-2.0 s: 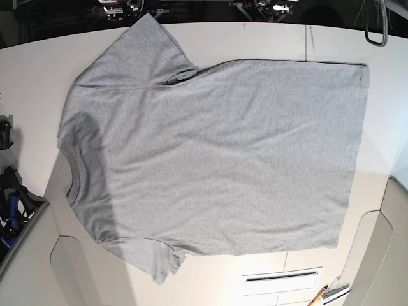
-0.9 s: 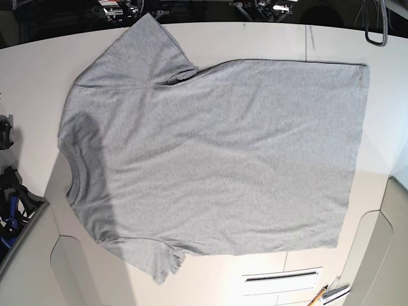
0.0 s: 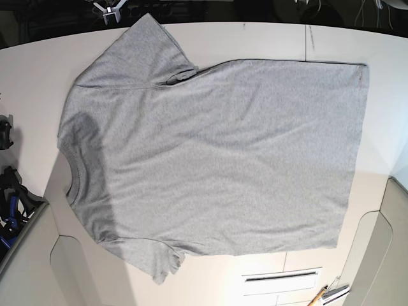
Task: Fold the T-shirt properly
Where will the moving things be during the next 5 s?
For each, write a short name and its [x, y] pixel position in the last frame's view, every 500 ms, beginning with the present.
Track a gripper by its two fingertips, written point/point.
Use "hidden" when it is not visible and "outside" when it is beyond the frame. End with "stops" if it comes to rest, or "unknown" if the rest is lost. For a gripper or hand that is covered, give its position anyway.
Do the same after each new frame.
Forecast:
robot's left gripper: outside outside [356, 37]/[356, 37] [353, 47]/[347, 44] [355, 59]/[346, 54] [354, 64]/[345, 60] [357, 85]/[348, 80] [372, 96]/[358, 97] [375, 79]/[365, 84] [360, 74]/[351, 78] [346, 71]/[345, 71]
robot's right gripper: [121, 1]/[121, 1] outside/[116, 0] [101, 75]/[101, 75] [31, 84]/[30, 84] [40, 91]/[32, 84] [90, 95]/[81, 87] [90, 90]/[89, 89] [90, 90]/[89, 89] [90, 90]/[89, 90] [90, 90]/[89, 90] [95, 87]/[94, 87]

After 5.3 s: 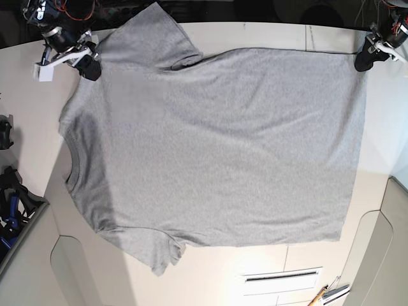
grey T-shirt: [208, 143] [201, 118] [200, 129] [200, 134] [201, 138] stops
robot's left gripper: [356, 61]/[355, 61] [361, 31]/[360, 31] [372, 74]/[371, 74] [357, 102]/[356, 102] [366, 109]/[365, 109] [368, 114]/[367, 114] [372, 115]/[360, 114] stops
robot's right gripper: [85, 71]/[84, 70] [62, 42]/[61, 42] [56, 73]/[55, 72] [84, 109]/[83, 109] [90, 126]/[89, 125] [89, 130]/[87, 129] [97, 134]/[80, 131] [75, 85]/[59, 82] [116, 69]/[104, 64] [146, 64]/[134, 61] [145, 64]/[144, 64]

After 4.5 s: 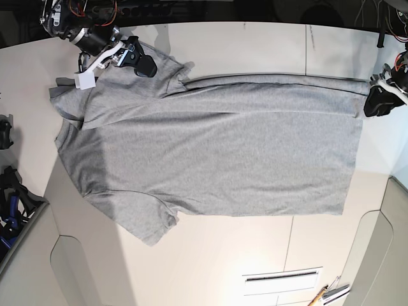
grey T-shirt: [200, 141] [200, 140] [202, 147] [202, 148] [203, 148] [202, 148] [201, 144] [199, 131] [200, 115] [200, 111] [200, 106]
robot's left gripper: [374, 116]/[362, 115] [374, 116]/[362, 115] [374, 116]/[362, 115] [374, 116]/[362, 115] [366, 115]/[365, 115] [339, 111]/[339, 111] [336, 107]/[335, 107] [344, 86]/[343, 86] [339, 63]/[338, 63] [346, 58]/[346, 58] [353, 63]/[348, 63]
robot's right gripper: [146, 65]/[134, 61] [144, 63]/[144, 63] [145, 137]/[145, 137] [163, 174]/[143, 178] [110, 157]/[109, 157] [71, 134]/[71, 134] [74, 114]/[74, 114] [71, 84]/[71, 84] [73, 70]/[73, 70] [63, 72]/[63, 72] [59, 91]/[55, 91]

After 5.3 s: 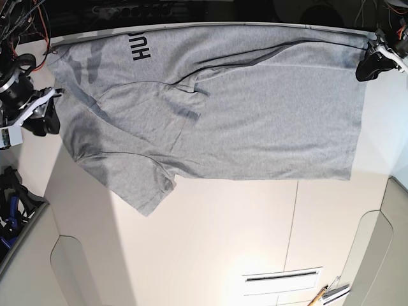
grey T-shirt: [200, 106] [200, 106] [200, 106] [200, 106] [200, 106] [201, 106] [201, 104] [201, 100] [200, 79] [200, 73] [200, 73]
robot's left gripper: [362, 78]/[356, 77] [363, 89]/[358, 88] [365, 92]/[357, 91] [380, 141]/[372, 142] [363, 171]/[352, 178] [345, 178]/[335, 182] [337, 184]/[336, 184] [362, 171]/[361, 171] [376, 129]/[375, 129] [373, 115]/[372, 115] [373, 110]/[365, 110]
robot's right gripper: [50, 130]/[40, 131] [45, 170]/[28, 168] [87, 155]/[72, 156] [83, 155]/[82, 155] [84, 155]/[83, 155] [91, 156]/[90, 156] [90, 160]/[89, 161] [67, 148]/[65, 149] [50, 114]/[49, 114] [52, 91]/[51, 91] [55, 95]/[43, 97]

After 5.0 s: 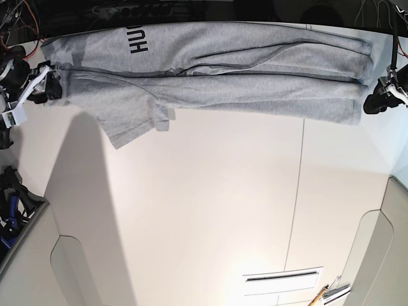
grey T-shirt: [200, 73] [200, 73] [200, 72] [204, 70] [207, 69] [207, 69] [207, 69] [207, 69] [207, 69] [203, 69] [190, 69]
robot's left gripper: [373, 111]/[365, 111] [375, 121]/[368, 121] [375, 121]/[369, 122] [375, 121]/[368, 122] [375, 121]/[369, 122] [388, 122]/[379, 124] [388, 82]/[380, 87] [369, 84]/[361, 88] [359, 81]/[352, 85] [352, 82]/[351, 83] [319, 97]/[318, 96]
robot's right gripper: [55, 99]/[42, 101] [61, 149]/[49, 150] [125, 136]/[125, 136] [139, 114]/[139, 115] [157, 63]/[156, 63] [157, 73]/[140, 84] [80, 99]/[60, 105] [78, 84]/[62, 84] [41, 92]/[26, 90] [37, 93]/[22, 90] [37, 92]/[23, 90]

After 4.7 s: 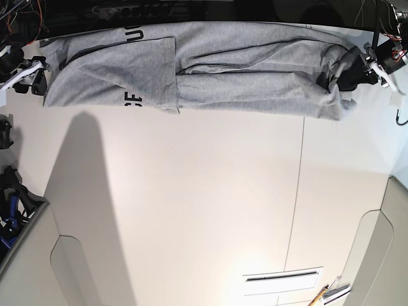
grey T-shirt: [200, 69] [183, 68] [164, 66] [160, 67] [156, 67] [156, 67] [156, 66] [156, 66] [156, 66] [156, 66] [163, 70]
robot's left gripper: [340, 88]/[339, 88] [291, 92]/[291, 91] [203, 67]/[202, 66] [179, 75]/[178, 74] [179, 86]/[178, 84] [146, 54]/[141, 42] [167, 80]/[161, 68] [168, 80]/[161, 69] [168, 81]/[161, 69] [169, 82]/[162, 70] [248, 94]/[241, 87]
robot's right gripper: [37, 93]/[22, 90] [37, 92]/[23, 90] [38, 93]/[23, 90] [38, 93]/[23, 91] [38, 93]/[23, 91] [38, 94]/[23, 91] [29, 93]/[12, 90] [50, 82]/[41, 75] [56, 82]/[48, 75] [57, 76]/[56, 75] [57, 96]/[57, 95]

